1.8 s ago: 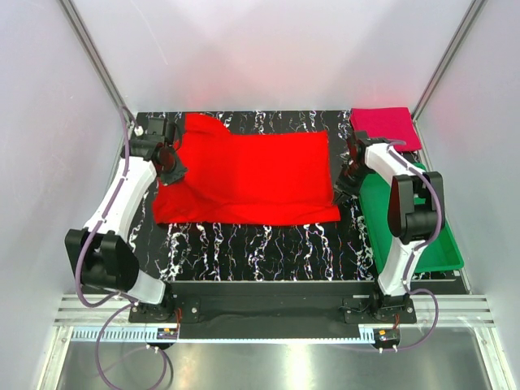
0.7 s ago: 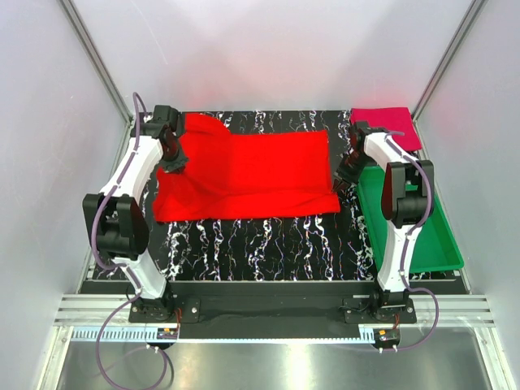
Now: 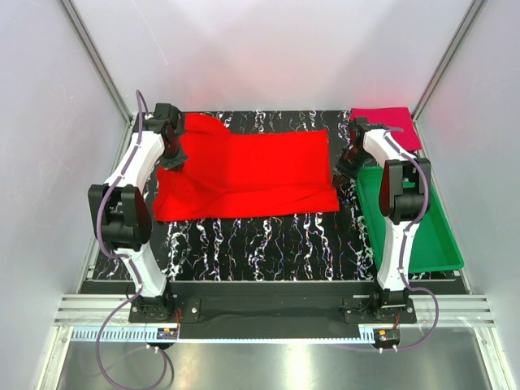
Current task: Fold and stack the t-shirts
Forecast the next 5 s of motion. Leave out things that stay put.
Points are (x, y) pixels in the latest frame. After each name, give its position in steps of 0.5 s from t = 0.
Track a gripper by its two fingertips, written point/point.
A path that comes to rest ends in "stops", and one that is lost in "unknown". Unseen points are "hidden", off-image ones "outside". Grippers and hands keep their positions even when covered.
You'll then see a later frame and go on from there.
red t-shirt: (241, 171) (241, 171) (241, 171) (241, 171) (241, 171) (241, 171) (241, 171) (242, 172) (244, 178) (246, 182) (247, 183)
robot's left gripper: (178, 170)/(178, 170) (177, 171)/(177, 171) (175, 171)/(175, 171) (174, 173)/(174, 173) (174, 177)/(174, 177) (174, 176)/(174, 176) (164, 177)/(175, 172) (161, 202)/(165, 200) (156, 217)/(158, 215) (166, 205)/(170, 203) (166, 222)/(169, 220)
robot's right gripper: (333, 187)/(333, 187) (332, 185)/(332, 185) (328, 173)/(336, 178) (325, 186)/(334, 191) (324, 184)/(324, 184) (322, 175)/(322, 175) (324, 178)/(328, 180) (322, 196)/(322, 196) (328, 212)/(328, 212) (332, 212)/(333, 213) (339, 233)/(339, 233)

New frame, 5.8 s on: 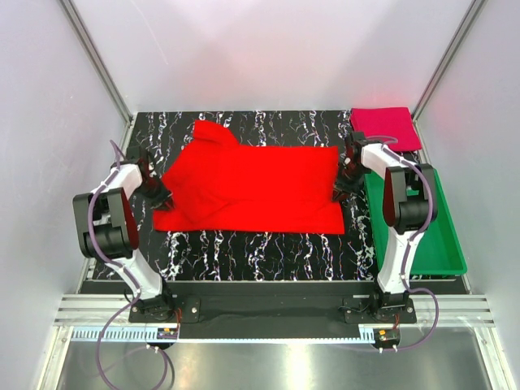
red t-shirt: (248, 185) (250, 186) (250, 186) (250, 186) (247, 185) (245, 187) (244, 189) (242, 196) stops
robot's left gripper: (170, 209)/(173, 207) (166, 212)/(168, 211) (172, 195)/(180, 188) (192, 199)/(197, 195) (195, 185)/(203, 178) (201, 202)/(207, 196) (198, 206)/(203, 199) (186, 214)/(195, 206) (172, 157)/(180, 154) (172, 151)/(184, 148) (182, 156)/(191, 153)
robot's right gripper: (333, 201)/(333, 201) (338, 202)/(339, 203) (330, 192)/(335, 195) (325, 195)/(330, 198) (327, 209)/(332, 211) (323, 218)/(328, 220) (321, 224)/(327, 226) (324, 225)/(332, 227) (321, 156)/(331, 161) (329, 156)/(339, 161) (328, 157)/(337, 162)

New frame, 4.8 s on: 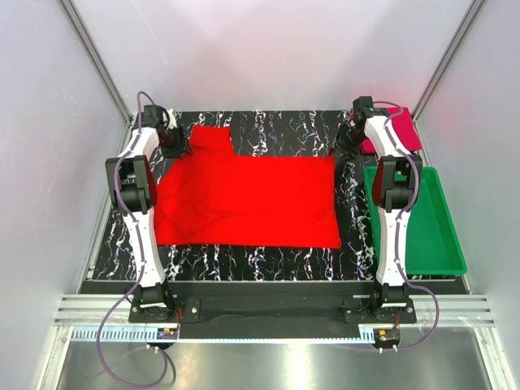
red t-shirt: (241, 197) (241, 197) (241, 197) (241, 196) (240, 195) (240, 198) (239, 204) (237, 208) stops
robot's left gripper: (180, 156)/(191, 153) (183, 156)/(190, 154) (187, 155)/(188, 155) (183, 154)/(183, 154) (177, 147)/(177, 147) (175, 156)/(175, 156) (173, 165)/(173, 165) (171, 179)/(171, 179) (162, 192)/(173, 188) (167, 153)/(184, 147) (177, 156)/(190, 152)
robot's right gripper: (329, 157)/(338, 162) (327, 157)/(337, 162) (331, 161)/(331, 161) (333, 161)/(333, 161) (335, 152)/(335, 152) (336, 171)/(336, 171) (337, 184)/(337, 184) (336, 188)/(336, 188) (335, 191)/(337, 192) (330, 178)/(339, 183) (330, 179)/(338, 185)

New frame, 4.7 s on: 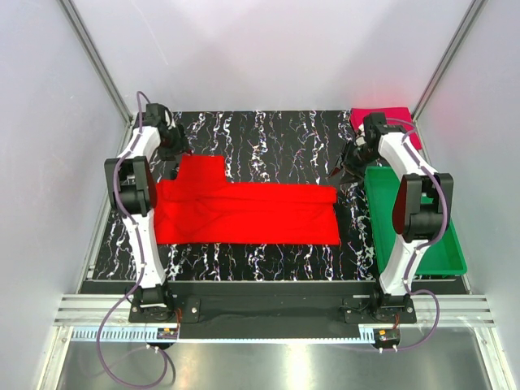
robot's left gripper: (175, 158)/(190, 153) (179, 157)/(191, 154) (186, 157)/(186, 157) (184, 154)/(184, 154) (180, 174)/(180, 174) (178, 205)/(178, 205) (175, 223)/(175, 223) (162, 224)/(162, 224) (164, 225)/(164, 225) (163, 221)/(163, 221) (156, 208)/(162, 205)
robot's right gripper: (330, 178)/(338, 183) (329, 179)/(337, 184) (329, 186)/(337, 191) (327, 185)/(334, 190) (307, 186)/(315, 190) (283, 188)/(291, 193) (283, 188)/(291, 193) (282, 187)/(290, 192) (286, 188)/(289, 190) (301, 202)/(304, 204) (315, 197)/(318, 200)

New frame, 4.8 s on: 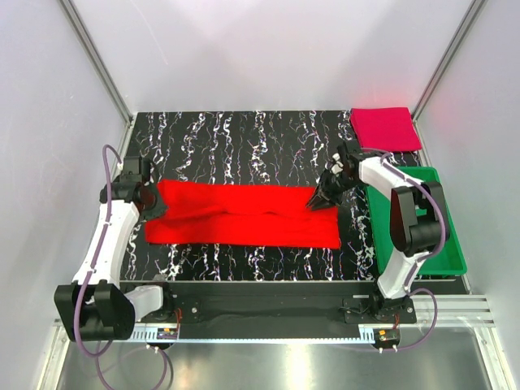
robot's left gripper: (159, 215)/(160, 215) (162, 201)/(172, 197) (173, 192)/(178, 189) (164, 195)/(169, 192) (159, 190)/(172, 184) (153, 223)/(165, 211) (163, 235)/(169, 226) (161, 233)/(167, 224) (164, 239)/(172, 227) (167, 242)/(173, 232) (164, 230)/(174, 214)
robot's right gripper: (308, 207)/(311, 209) (311, 192)/(316, 196) (306, 189)/(309, 191) (322, 193)/(324, 195) (327, 181)/(334, 186) (244, 156)/(255, 158) (201, 200)/(207, 200) (198, 205)/(205, 206) (193, 206)/(197, 206) (191, 210)/(192, 210) (200, 200)/(200, 200)

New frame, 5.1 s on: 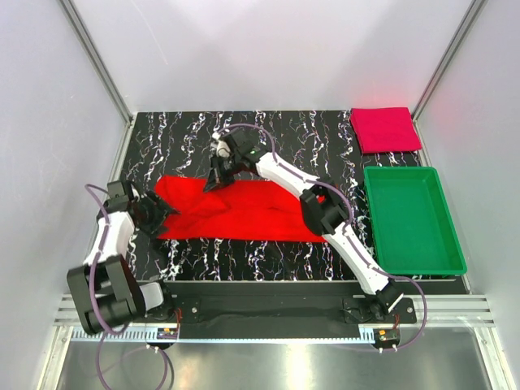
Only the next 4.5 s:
robot's left gripper: (168, 228)/(178, 213) (171, 217)/(181, 204) (171, 213)/(181, 201) (175, 216)/(185, 204) (173, 213)/(183, 201) (175, 214)/(185, 201) (174, 210)/(185, 198) (183, 220)/(194, 210) (190, 219)/(196, 212) (192, 206)/(192, 206)
robot's right gripper: (205, 193)/(205, 193) (209, 190)/(209, 190) (208, 191)/(208, 191) (209, 191)/(209, 191) (209, 191)/(209, 191) (210, 192)/(210, 192) (222, 218)/(222, 218) (220, 220)/(220, 220) (221, 220)/(221, 220) (226, 197)/(226, 197)

